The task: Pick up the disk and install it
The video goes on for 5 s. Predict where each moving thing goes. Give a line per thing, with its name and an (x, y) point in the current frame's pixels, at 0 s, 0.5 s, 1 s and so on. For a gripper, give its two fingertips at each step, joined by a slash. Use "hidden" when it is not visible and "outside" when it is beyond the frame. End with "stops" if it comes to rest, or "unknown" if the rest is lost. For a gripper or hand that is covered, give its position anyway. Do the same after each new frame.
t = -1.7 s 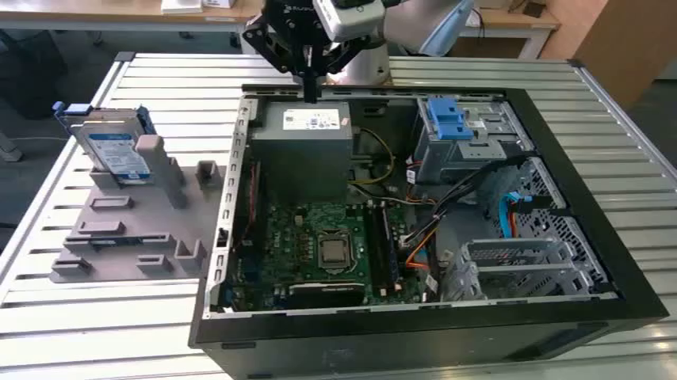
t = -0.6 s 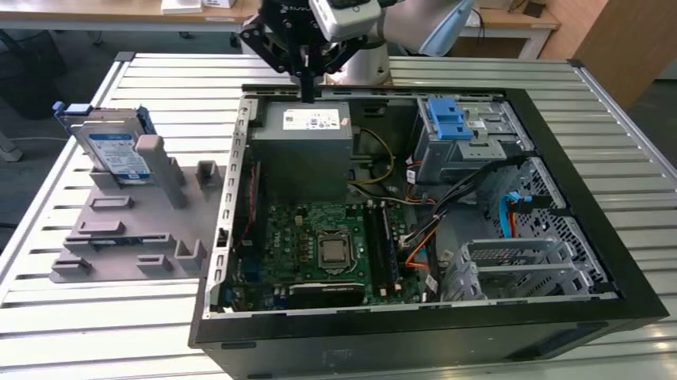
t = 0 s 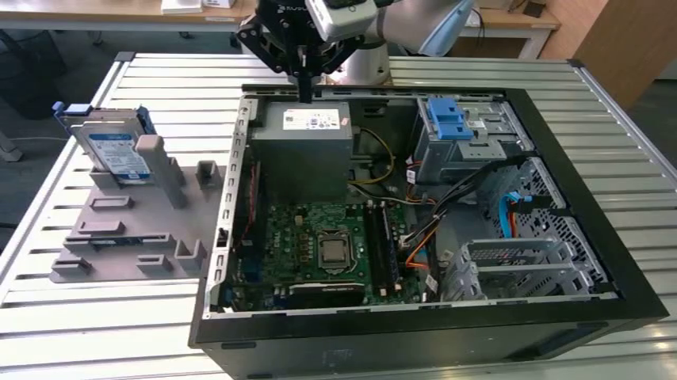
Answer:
gripper: (308, 101)/(308, 101) (307, 101)/(306, 101) (306, 101)/(305, 101) (296, 101)/(296, 101) (294, 101)/(293, 101) (293, 101)/(292, 101) (291, 101)/(291, 101) stops

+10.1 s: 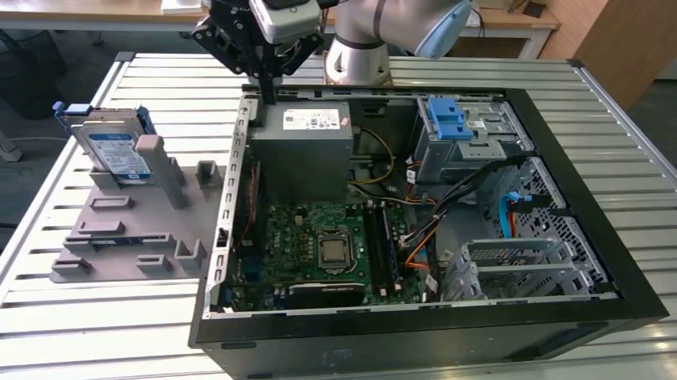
gripper: (273, 102)/(272, 102) (271, 102)/(271, 102) (269, 103)/(269, 103) (268, 103)/(268, 103) (267, 103)/(266, 103) (265, 103)/(265, 103) (264, 103)/(264, 103) stops

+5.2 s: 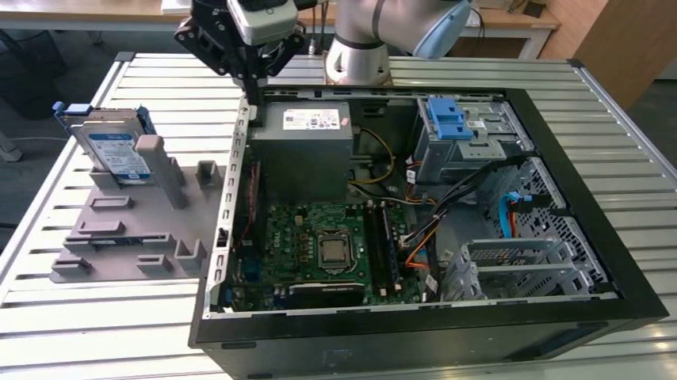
gripper: (259, 103)/(258, 103) (245, 105)/(244, 105) (243, 105)/(243, 105) (242, 105)/(242, 105) (241, 105)/(240, 105) (239, 105)/(239, 105) (237, 106)/(237, 105) (235, 106)/(235, 106) (233, 106)/(233, 106) (229, 107)/(228, 107) (228, 106)/(227, 106)

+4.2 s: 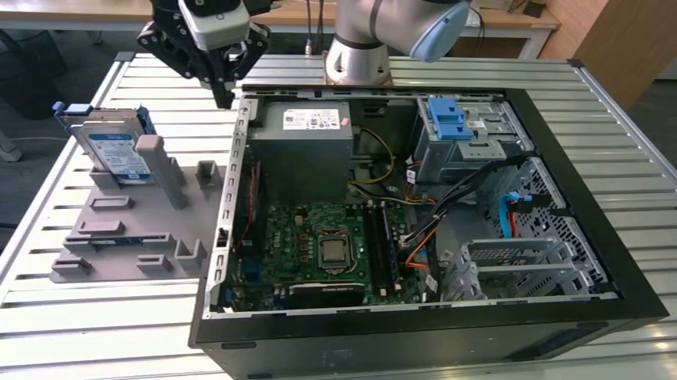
gripper: (229, 107)/(228, 107) (229, 107)/(228, 107) (227, 106)/(226, 106) (223, 105)/(223, 105) (221, 105)/(221, 105) (221, 105)/(220, 105) (219, 105)/(218, 105) (216, 104)/(216, 104) (212, 103)/(212, 103) (208, 101)/(207, 101) (200, 98)/(199, 98)

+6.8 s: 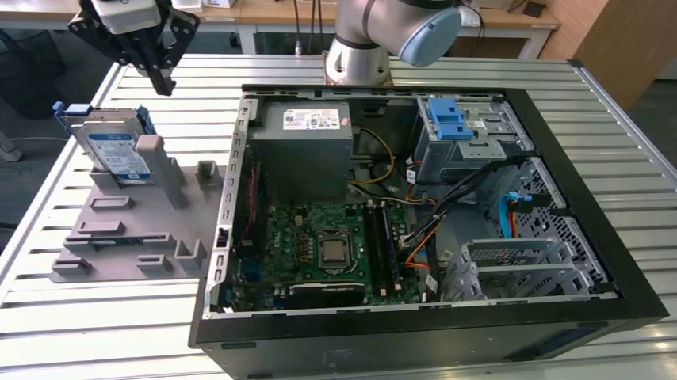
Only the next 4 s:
gripper: (169, 94)/(169, 94) (169, 94)/(169, 94) (167, 94)/(167, 94) (162, 94)/(162, 94) (151, 92)/(151, 92) (141, 90)/(141, 90) (128, 90)/(127, 90) stops

